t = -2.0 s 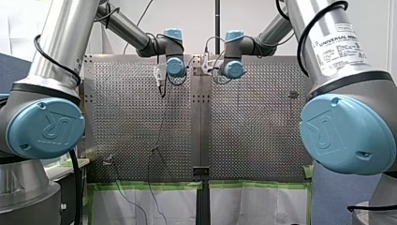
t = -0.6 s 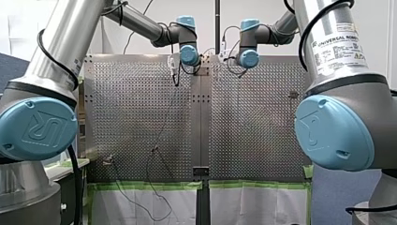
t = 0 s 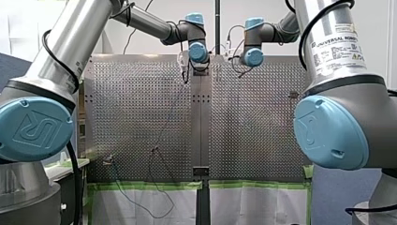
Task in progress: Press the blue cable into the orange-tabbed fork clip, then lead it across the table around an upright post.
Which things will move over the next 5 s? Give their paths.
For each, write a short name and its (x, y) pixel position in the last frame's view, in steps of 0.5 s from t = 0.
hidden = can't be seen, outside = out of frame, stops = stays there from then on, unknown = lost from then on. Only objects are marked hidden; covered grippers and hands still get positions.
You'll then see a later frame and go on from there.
blue cable: (159, 140) (160, 139) (162, 138) (164, 137) (166, 137) (167, 138) (166, 139) (165, 140) stops
robot's left gripper: (205, 57) (210, 57) (219, 61) (225, 62) (230, 70) (230, 76) (230, 84) (229, 83) (226, 88) stops
robot's right gripper: (240, 56) (246, 57) (251, 56) (257, 57) (263, 60) (264, 67) (262, 74) (261, 76) (260, 82) stops

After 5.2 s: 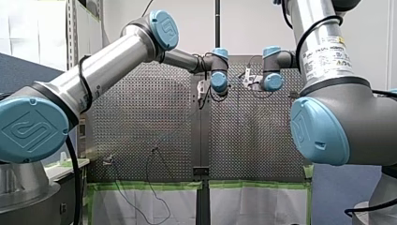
blue cable: (164, 142) (169, 138) (176, 134) (182, 130) (186, 127) (189, 126) (192, 124) (195, 123) (197, 122) (199, 122) (200, 123)
robot's left gripper: (224, 91) (220, 91) (223, 89) (227, 86) (229, 88) stops
robot's right gripper: (259, 85) (260, 96) (264, 107) (268, 119) (278, 128) (290, 130) (290, 141) (294, 151) (302, 158) (306, 172) (309, 184)

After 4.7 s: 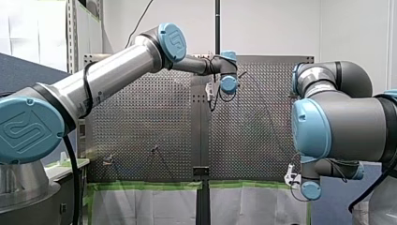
blue cable: (200, 122) (200, 123) (201, 125) (202, 127) (203, 129) (203, 131) (204, 132) stops
robot's left gripper: (231, 88) (230, 88) (230, 89) (229, 86) (228, 87) (225, 80) (229, 84) (230, 74) (231, 66) (235, 56) (238, 64)

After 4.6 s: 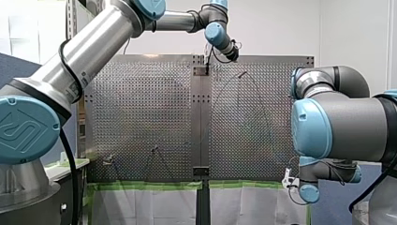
robot's left gripper: (236, 56) (237, 69) (238, 65) (243, 62) (241, 69) (241, 69) (237, 72) (236, 71) (236, 72) (227, 63) (213, 54)

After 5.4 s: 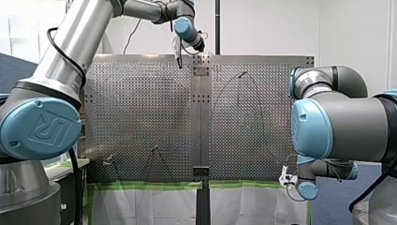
robot's left gripper: (201, 45) (205, 30) (201, 17) (198, 12) (203, 45) (198, 74) (197, 83) (189, 91) (178, 99) (172, 107) (166, 122)

